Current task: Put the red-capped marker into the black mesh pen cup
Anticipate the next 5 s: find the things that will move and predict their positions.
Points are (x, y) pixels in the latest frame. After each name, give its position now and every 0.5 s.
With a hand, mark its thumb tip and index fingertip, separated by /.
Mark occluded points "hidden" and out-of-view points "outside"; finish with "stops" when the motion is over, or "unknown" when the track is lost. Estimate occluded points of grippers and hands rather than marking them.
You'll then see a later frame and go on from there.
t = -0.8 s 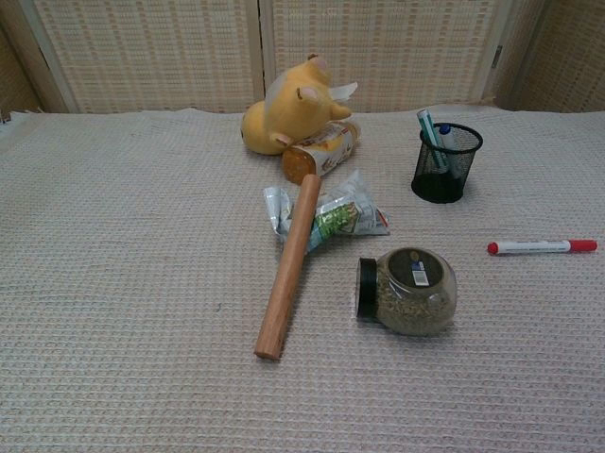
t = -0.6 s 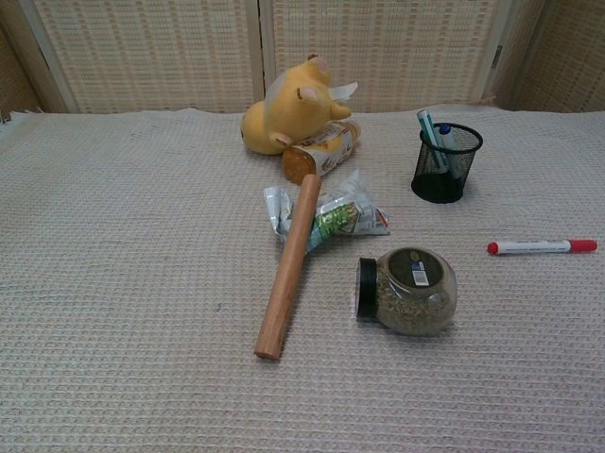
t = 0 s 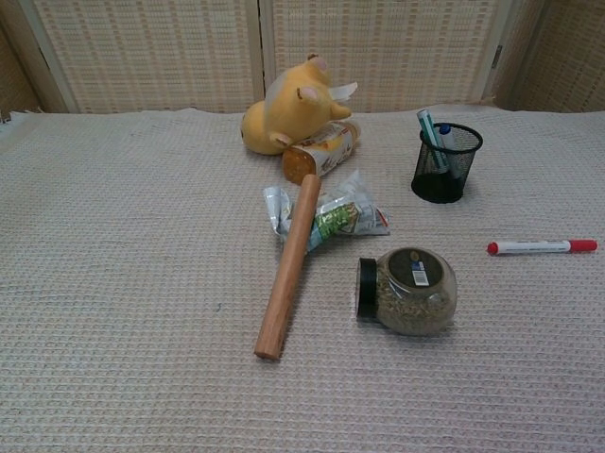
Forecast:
red-capped white marker: (543, 246) (543, 246) (543, 246) (543, 246) (543, 246) (543, 246) (543, 247) (535, 233) (510, 182) (478, 93) (453, 78)
five-fingered robot hand: outside outside (596, 235)/(581, 205) (527, 241)/(511, 215) (518, 252)/(503, 228) (513, 258)/(502, 237) (514, 258)/(510, 240) (508, 241)/(507, 222) (491, 181)/(495, 160) (467, 82)/(476, 58) (442, 62)/(450, 43)

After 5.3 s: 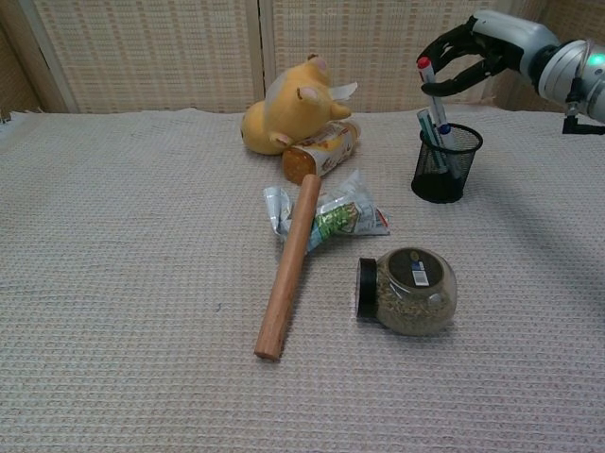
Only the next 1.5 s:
red-capped white marker: (437, 105) (439, 142) (442, 145) (442, 145)
five-fingered robot hand: (423, 89)/(429, 70) (427, 97)/(421, 53) (457, 40)/(452, 0) outside

